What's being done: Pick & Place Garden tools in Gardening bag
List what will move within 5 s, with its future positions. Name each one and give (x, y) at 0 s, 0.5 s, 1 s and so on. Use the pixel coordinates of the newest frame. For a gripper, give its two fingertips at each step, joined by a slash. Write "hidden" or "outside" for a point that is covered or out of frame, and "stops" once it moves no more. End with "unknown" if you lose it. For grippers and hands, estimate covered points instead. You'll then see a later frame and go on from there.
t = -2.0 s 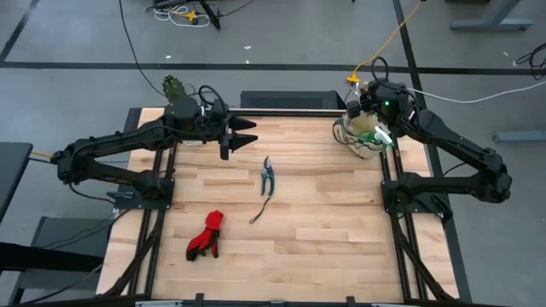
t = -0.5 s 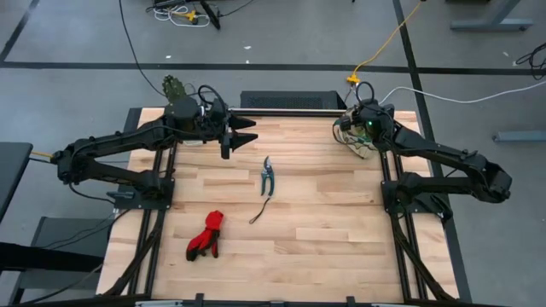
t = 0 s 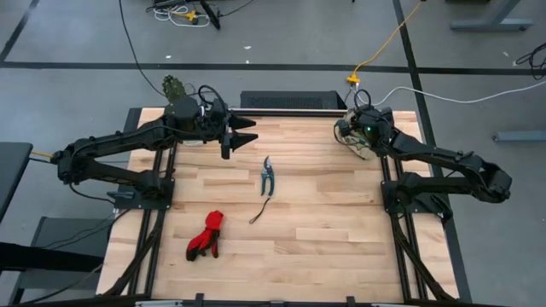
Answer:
robot's left gripper: (256, 124)/(258, 136) (256, 124)/(258, 136) (256, 124)/(258, 136) (256, 124)/(258, 136) (256, 124)/(258, 136) (256, 124)/(258, 136) (256, 124)/(258, 136) (256, 124)/(258, 136) (257, 135)/(258, 152) (252, 151)/(249, 169) (257, 161)/(252, 177)
robot's right gripper: (354, 110)/(358, 108) (353, 109)/(357, 108) (349, 111)/(355, 109) (344, 109)/(357, 105) (340, 102)/(354, 95) (327, 111)/(338, 102) (317, 129)/(323, 117) (311, 141)/(313, 127) stops

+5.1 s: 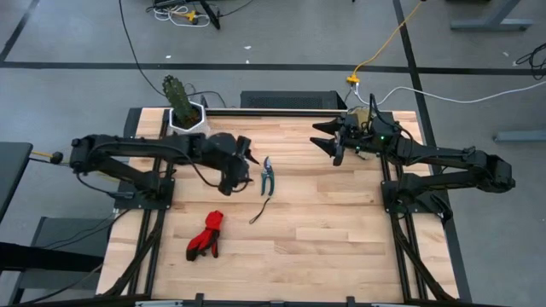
robot's left gripper: (259, 164)/(253, 179) (263, 173)/(254, 185) (264, 172)/(255, 183) (261, 169)/(253, 180) (259, 175)/(250, 185) (261, 183)/(250, 189) (266, 183)/(255, 187) (269, 185)/(258, 188) (267, 187)/(255, 189) stops

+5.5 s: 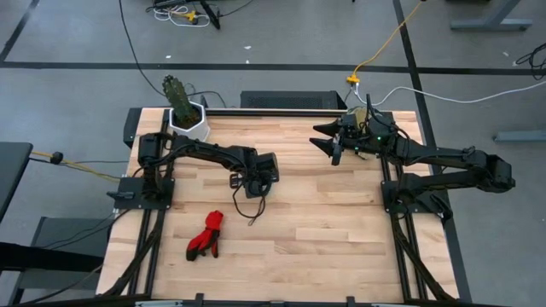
robot's left gripper: (263, 185)/(257, 186) (262, 185)/(258, 186) (261, 186)/(259, 186) (261, 188)/(258, 189) (263, 186)/(261, 187) (264, 187)/(261, 188) (262, 190)/(261, 190) (264, 192)/(260, 194) stops
robot's right gripper: (310, 139)/(313, 128) (310, 139)/(313, 128) (310, 139)/(313, 128) (310, 139)/(313, 128) (310, 137)/(313, 126) (310, 136)/(313, 125) (310, 137)/(313, 126) (310, 139)/(313, 127) (324, 141)/(326, 129) stops

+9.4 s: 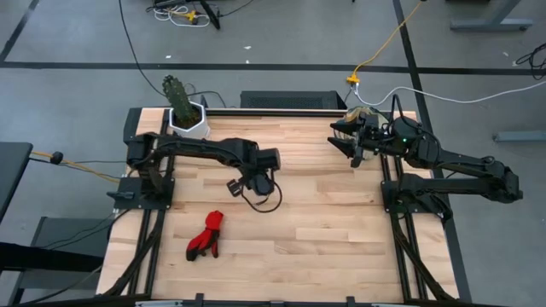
teal pruning shears: hidden (256, 173) (255, 169) (259, 161) (272, 145) (283, 132) stops
robot's left gripper: (260, 184)/(258, 186) (255, 177)/(252, 179) (246, 171)/(244, 174) (254, 166)/(252, 169) (273, 146)/(272, 149) (282, 136)/(281, 139) (285, 130)/(285, 134) stops
robot's right gripper: (328, 138)/(330, 126) (328, 138)/(330, 125) (328, 137)/(331, 124) (328, 136)/(331, 124) (329, 134)/(332, 122) (330, 129)/(334, 116) (332, 127)/(335, 114) (330, 119)/(334, 105) (316, 117)/(319, 100) (309, 127)/(309, 108) (295, 127)/(296, 108)

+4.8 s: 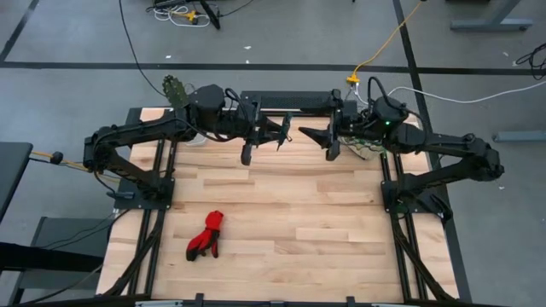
robot's left gripper: (286, 131)/(286, 135) (286, 131)/(286, 134) (286, 130)/(286, 134) (286, 130)/(286, 134) (286, 130)/(286, 134) (286, 130)/(286, 134) (286, 130)/(286, 134) (286, 130)/(286, 134) (287, 127)/(285, 137) (272, 120)/(271, 132) (261, 117)/(261, 129)
robot's right gripper: (300, 128)/(301, 110) (290, 126)/(293, 108) (286, 125)/(288, 107) (284, 125)/(286, 107) (284, 122)/(286, 110) (284, 120)/(285, 112) (285, 118)/(285, 115) (284, 119)/(285, 116) (284, 119)/(285, 116) (285, 117)/(285, 114) (288, 112)/(289, 109)

